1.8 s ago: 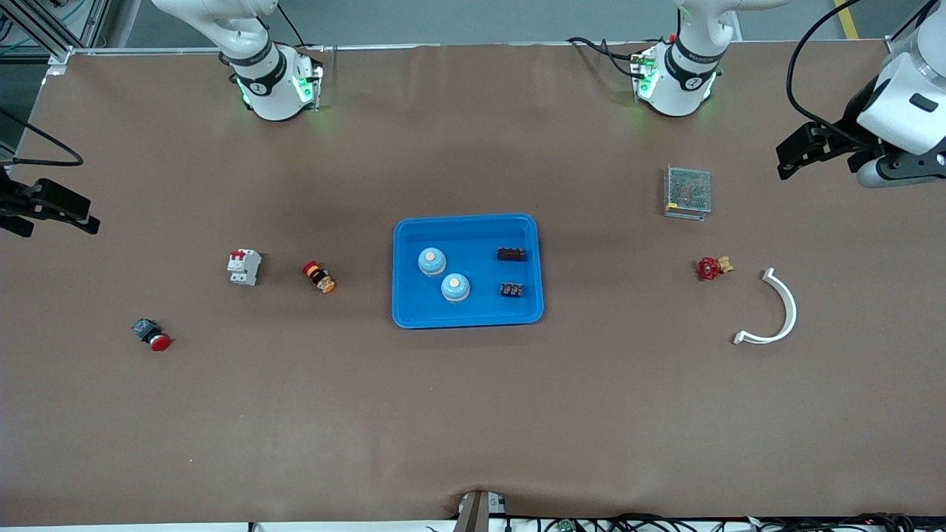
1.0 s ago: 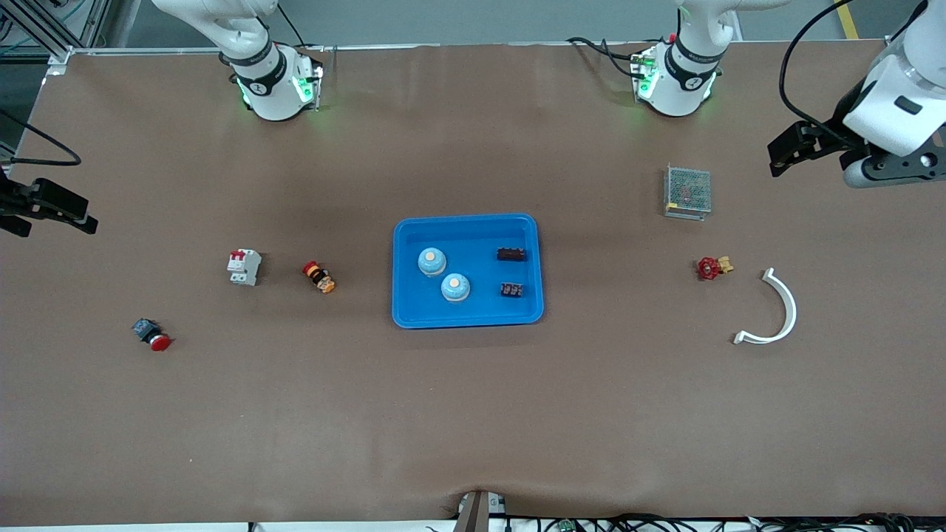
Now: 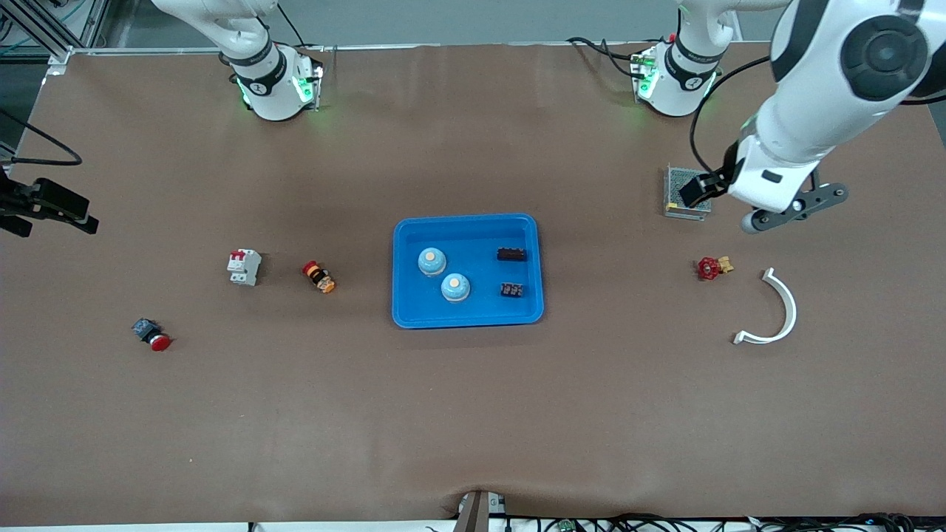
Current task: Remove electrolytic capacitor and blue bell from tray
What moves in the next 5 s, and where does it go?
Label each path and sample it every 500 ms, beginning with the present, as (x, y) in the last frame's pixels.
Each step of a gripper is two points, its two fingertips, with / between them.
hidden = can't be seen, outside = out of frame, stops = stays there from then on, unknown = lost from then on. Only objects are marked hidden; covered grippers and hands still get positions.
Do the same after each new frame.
dark brown capacitor: (511, 254) (511, 254) (511, 254) (511, 254) (511, 254) (511, 254) (511, 254) (511, 254) (518, 254) (554, 257) (618, 257)
robot's left gripper: (691, 203)/(741, 184) (643, 218)/(684, 192) (594, 233)/(625, 202) (565, 239)/(590, 205) (543, 248)/(558, 215) (520, 255)/(526, 229) (508, 264)/(511, 240) (506, 260)/(507, 249) (511, 260)/(513, 249) (557, 257)/(562, 246) (622, 255)/(628, 245)
robot's right gripper: (33, 231)/(95, 228) (39, 232)/(101, 228) (40, 232)/(102, 228) (100, 232)/(165, 218) (241, 247)/(299, 238) (325, 276)/(376, 269) (351, 274)/(398, 268) (369, 274)/(413, 267) (389, 269)/(431, 259) (395, 269)/(435, 259) (408, 268)/(446, 258)

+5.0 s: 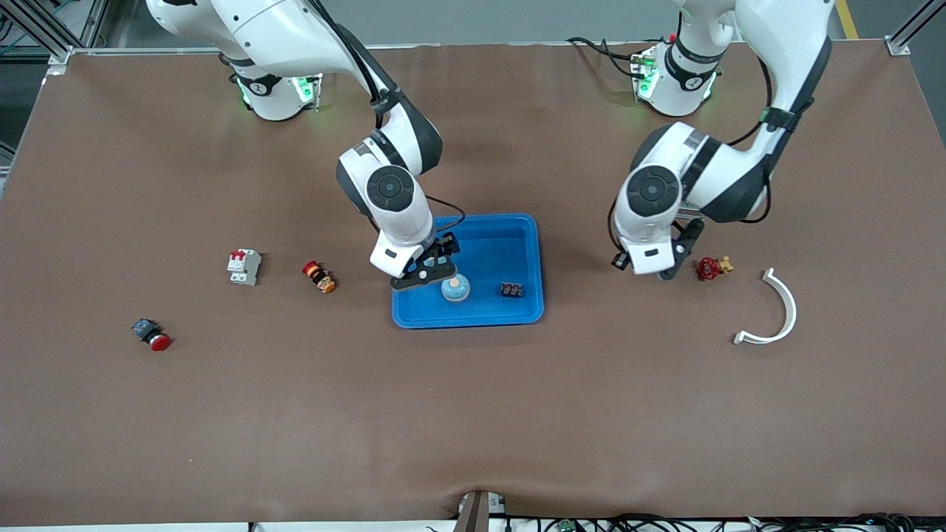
dark brown capacitor: (624, 257) (671, 251) (674, 247) (676, 243) (677, 241) hidden hidden (677, 241) stops
light blue bell: (432, 262) (432, 262) (432, 262) (432, 262) (432, 262) (432, 262) (432, 262) (429, 262) (405, 268) (322, 287) (236, 295)
robot's left gripper: (627, 254)/(633, 244) (669, 246)/(677, 236) (676, 244)/(683, 235) (672, 245)/(680, 237) (669, 260)/(689, 236) (631, 278)/(654, 244) (569, 292)/(583, 254) (525, 298)/(532, 264) (510, 301)/(514, 271) (510, 299)/(512, 279) (508, 301)/(510, 287)
robot's right gripper: (408, 268)/(446, 258) (408, 268)/(446, 258) (415, 267)/(451, 257) (415, 267)/(451, 256) (415, 268)/(451, 258) (414, 269)/(449, 258) (418, 269)/(444, 262) (418, 270)/(443, 263) (389, 266)/(417, 259) (305, 293)/(333, 279) (211, 312)/(236, 290)

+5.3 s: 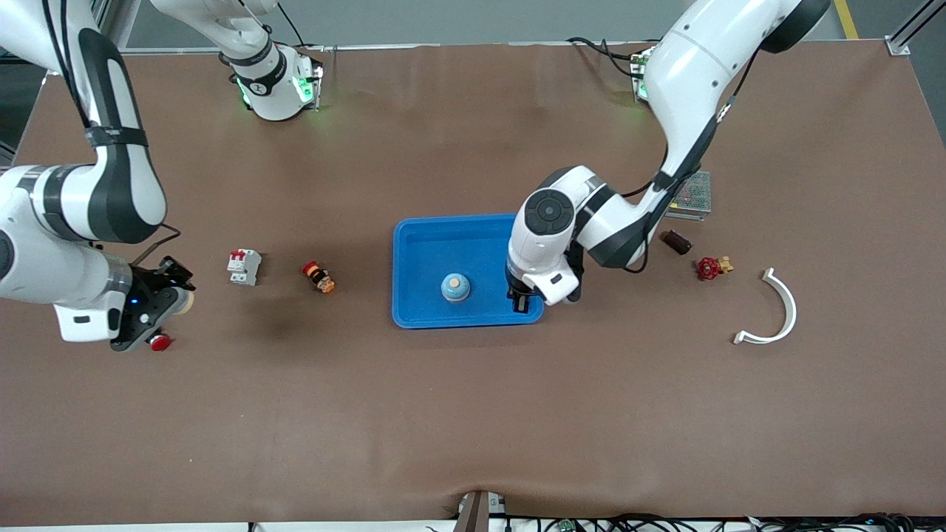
black labelled capacitor: (519, 296) (572, 299) (631, 303) (688, 309) (723, 308) (730, 307) stops
robot's left gripper: (518, 302)/(519, 288) (573, 301)/(575, 286) (633, 304)/(637, 289) (683, 302)/(689, 289) (724, 301)/(732, 288) (730, 305)/(738, 294) (728, 312)/(742, 293) (726, 325)/(750, 294) (736, 338)/(763, 306) (750, 347)/(786, 319) (759, 346)/(805, 326)
robot's right gripper: (164, 312)/(188, 288) (151, 314)/(173, 291) (153, 314)/(174, 291) (170, 312)/(190, 292) (181, 315)/(200, 295) (175, 318)/(203, 290) (166, 320)/(194, 289) (133, 319)/(165, 284) (167, 309)/(210, 279) (241, 288)/(288, 268) (314, 269)/(363, 262)

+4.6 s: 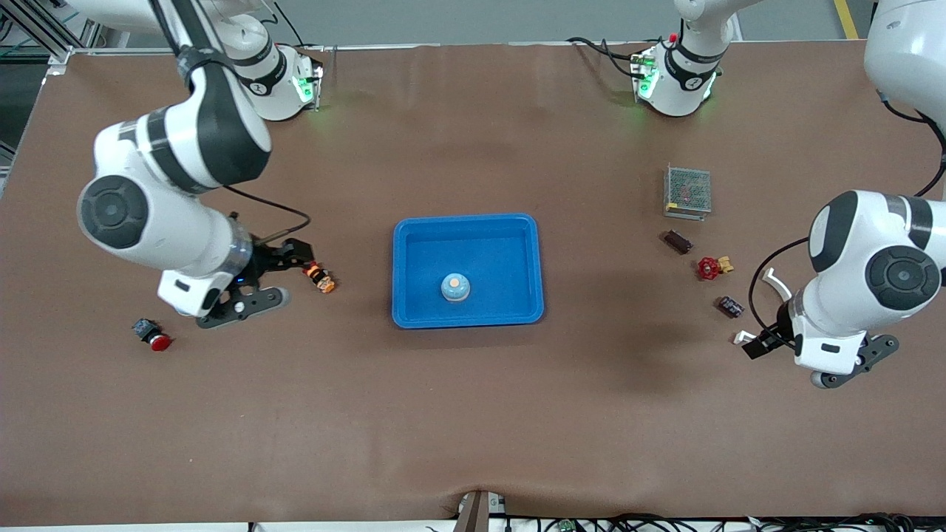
robot's left gripper: (753, 348)/(792, 322) (759, 346)/(807, 327) (751, 322)/(806, 310) (787, 261)/(853, 252) (805, 213)/(875, 209) (811, 188)/(880, 185) stops
robot's right gripper: (258, 282)/(305, 265) (330, 268)/(379, 263) (398, 275)/(443, 275) (412, 276)/(455, 276) (431, 275)/(472, 274) (434, 281)/(474, 279) (440, 283)/(478, 280) (438, 286)/(475, 283) (437, 288)/(474, 284) (443, 289)/(470, 287) (437, 287)/(464, 285)

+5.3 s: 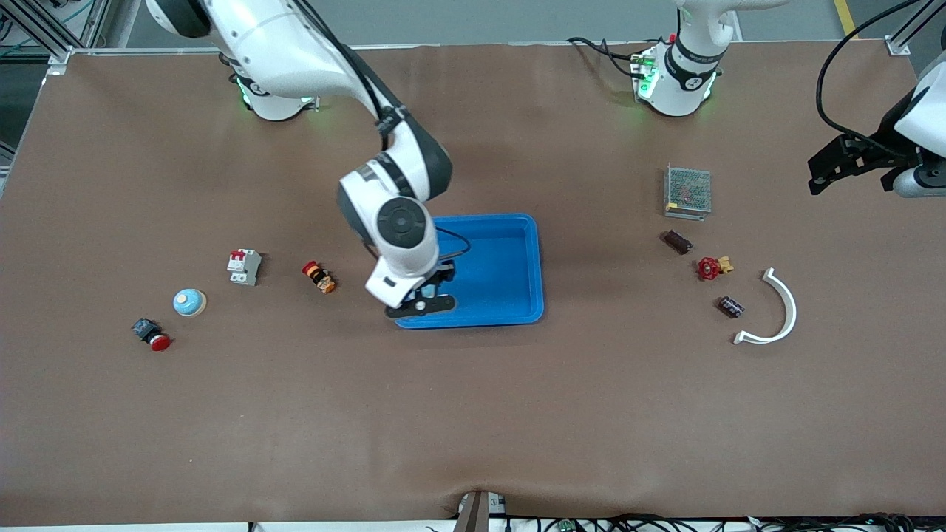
light blue bell: (430, 290) (325, 291) (272, 300) (265, 307) (268, 311) (272, 316) stops
robot's left gripper: (814, 190)/(880, 186) (824, 189)/(890, 184) (841, 188)/(906, 180) (843, 187)/(910, 180) (841, 187)/(908, 180) (833, 187)/(900, 181) (834, 187)/(900, 181) (809, 184)/(876, 181) (796, 181)/(861, 180) stops
robot's right gripper: (405, 287)/(434, 282) (308, 291)/(339, 277) (254, 305)/(282, 288) (248, 317)/(273, 299) (257, 325)/(281, 308) (262, 327)/(285, 311) (255, 332)/(287, 309) (240, 328)/(277, 306) (231, 284)/(276, 268) (189, 234)/(240, 221) (106, 207)/(163, 201)

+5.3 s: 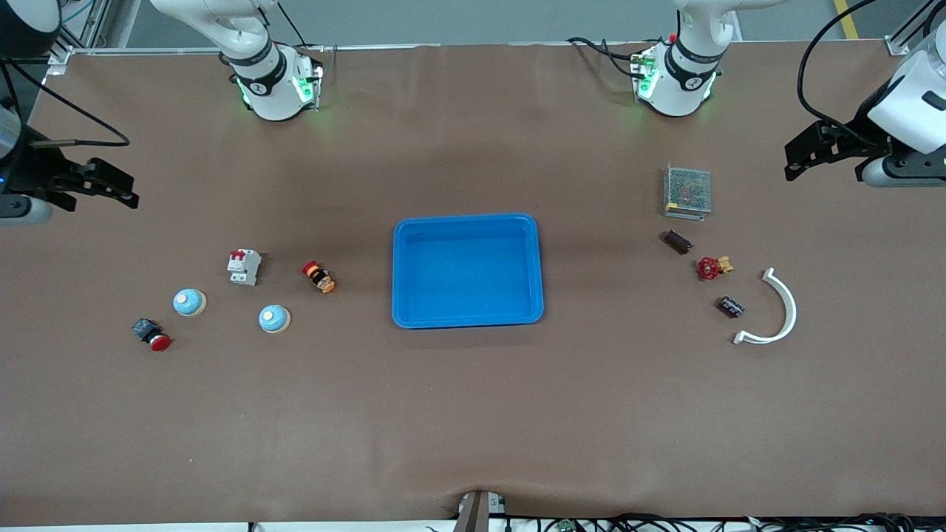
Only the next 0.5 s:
robot's right gripper: (78, 206)/(135, 203) (45, 204)/(107, 203)

